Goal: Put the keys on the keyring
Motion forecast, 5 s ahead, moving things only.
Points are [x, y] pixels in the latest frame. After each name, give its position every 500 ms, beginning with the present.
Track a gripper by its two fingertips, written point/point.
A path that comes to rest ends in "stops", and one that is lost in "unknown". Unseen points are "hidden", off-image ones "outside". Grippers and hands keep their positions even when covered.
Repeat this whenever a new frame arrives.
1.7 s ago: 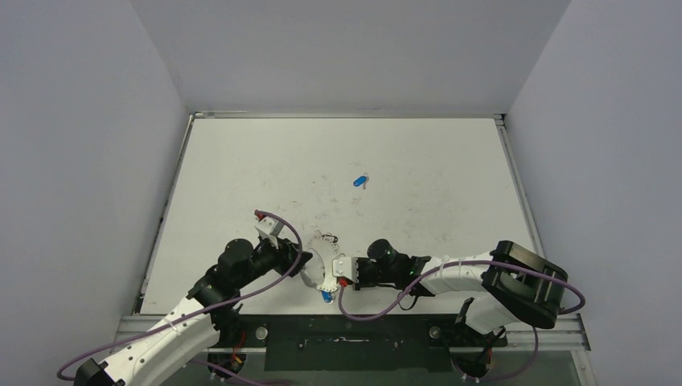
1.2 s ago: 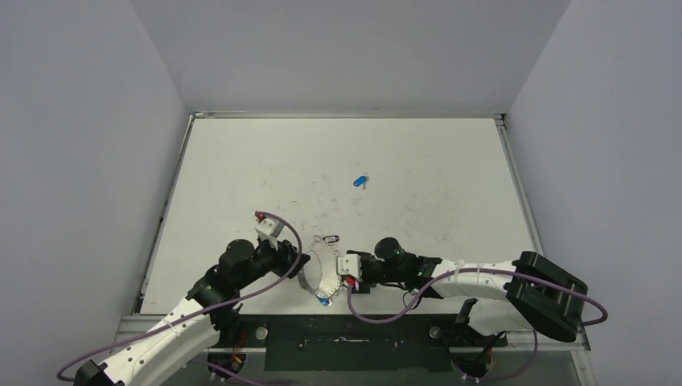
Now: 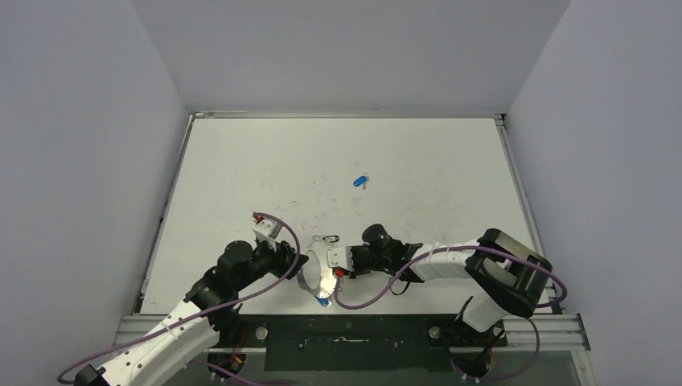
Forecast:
large metal keyring disc: [319, 270] [317, 268] [317, 270] [324, 273] [327, 276] [327, 280] [328, 284] stops
key with black tag: [329, 238] [325, 232] [325, 234] [329, 238] hidden hidden hidden [341, 252] stops
robot's left gripper: [294, 249]/[306, 256] [294, 249]/[305, 256] [304, 246]/[314, 258] [319, 255]/[324, 272] [335, 268]/[336, 278] [338, 265]/[340, 277] [337, 265]/[339, 280] [333, 262]/[337, 276] [329, 262]/[334, 276] stops
robot's right gripper: [340, 264]/[340, 259] [338, 266]/[338, 264] [338, 268]/[337, 266] [343, 275]/[342, 273] [344, 276]/[343, 274] [345, 277]/[344, 275] [348, 275]/[347, 266] [346, 271]/[354, 256] [346, 273]/[353, 265] [353, 282]/[358, 277] [345, 286]/[347, 285]

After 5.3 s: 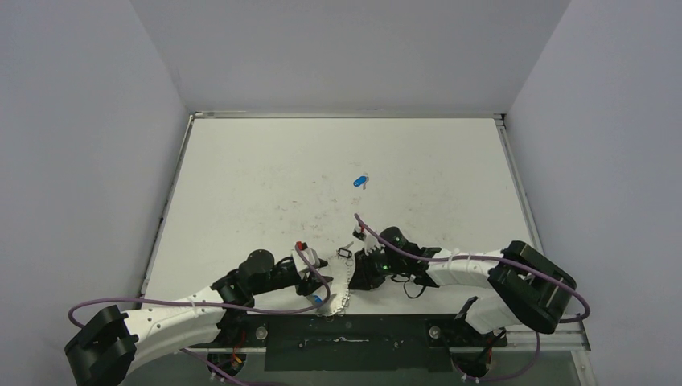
key with blue tag: [318, 301] [318, 301] [317, 300] [314, 300] [317, 302] [334, 316] [341, 321] [344, 318] [347, 318] [342, 316] [340, 315]
key with black tag: [344, 252] [344, 252] [344, 252] [344, 253] [345, 255] [344, 280] [343, 294] stops
robot's left gripper: [327, 263]/[332, 276] [327, 264]/[332, 277] [326, 265]/[331, 278] [326, 265]/[331, 277] [325, 264]/[330, 276] [326, 263]/[331, 276] [331, 263]/[335, 277] [334, 270]/[335, 275] stops
robot's right gripper: [349, 286]/[352, 284] [353, 285]/[359, 279] [352, 282]/[356, 279] [349, 290]/[352, 288] [350, 287]/[351, 286] [345, 276]/[345, 274] [337, 270]/[338, 268] [335, 269]/[336, 267] [335, 273]/[335, 270] [335, 274]/[335, 272] [332, 280]/[335, 260]

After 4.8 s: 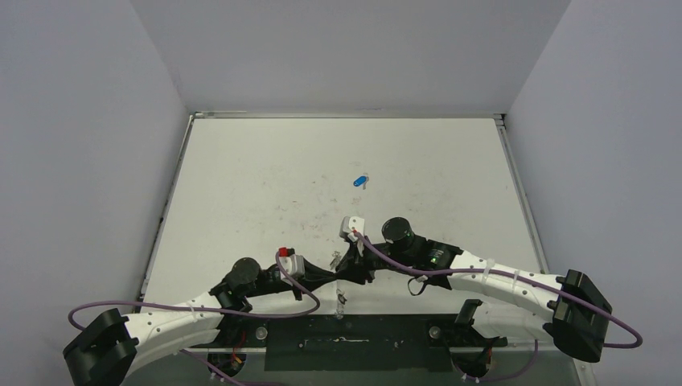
key with blue tag: [361, 181] [361, 181] [361, 181] [361, 181] [363, 181] [366, 179] [371, 183] [379, 196] [383, 211] [389, 229] [364, 258]
key with black tag: [342, 300] [340, 293] [332, 280] [321, 261] [319, 261] stops
robot's right gripper: [334, 276]/[335, 269] [330, 269]/[342, 236] [343, 220]/[370, 206] [360, 186]/[381, 185] [353, 174]/[367, 173] [361, 176]/[368, 175] [369, 179]/[371, 179] [372, 189]/[374, 189] [382, 197]/[383, 196] [386, 222]/[388, 221] [359, 253]/[360, 251]

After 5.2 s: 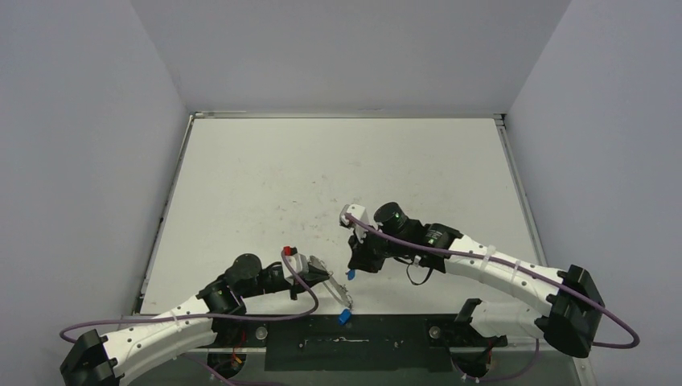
key with blue tag: [351, 273] [337, 281] [334, 282] [334, 280] [333, 279] [332, 279] [331, 279] hidden hidden hidden hidden
key with blue tag: [345, 316] [331, 317] [330, 318] [332, 318] [334, 317] stops
robot's right gripper: [349, 266]/[350, 264] [332, 283]/[333, 281] [331, 273]/[332, 270] [328, 272]/[328, 269] [327, 270]/[328, 268] [330, 266]/[331, 264] [330, 273]/[331, 271] [332, 271]/[332, 268] [329, 273]/[330, 271] [327, 275]/[328, 273] [329, 269]/[330, 266]

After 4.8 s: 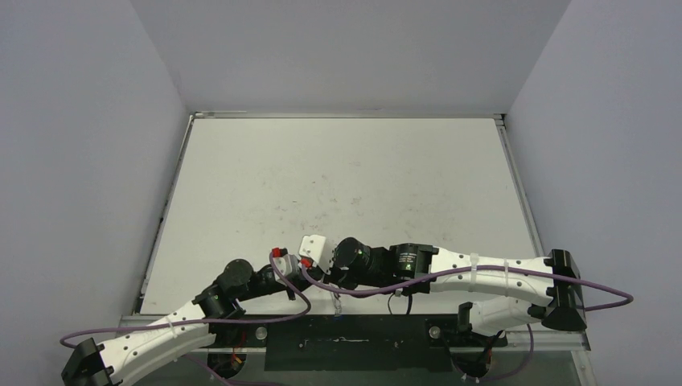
robot's right gripper: [327, 273]/[328, 271] [332, 265]/[333, 263] [336, 261]/[350, 236] [339, 275]/[342, 253] [334, 275]/[333, 265] [330, 270]/[329, 264] [330, 273]/[330, 268] [332, 271]/[332, 268] [334, 265]/[334, 263] [335, 263]/[335, 261] [336, 272]/[338, 252]

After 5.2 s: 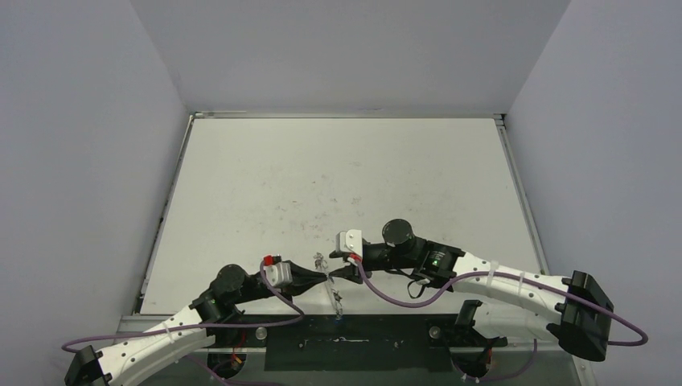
key with blue tag: [330, 278] [330, 279] [331, 281] [331, 281] [331, 283] [333, 282] [334, 280] [334, 283] [335, 289] [337, 295] [332, 291]
robot's right gripper: [329, 272]/[329, 257] [327, 276]/[326, 265] [331, 284]/[328, 263] [331, 284]/[328, 267] [330, 278]/[329, 275] [330, 275]/[330, 272] [334, 274]/[334, 272] [330, 278]/[330, 275] [331, 279]/[331, 276] [331, 278]/[331, 276] [328, 275]/[330, 254]

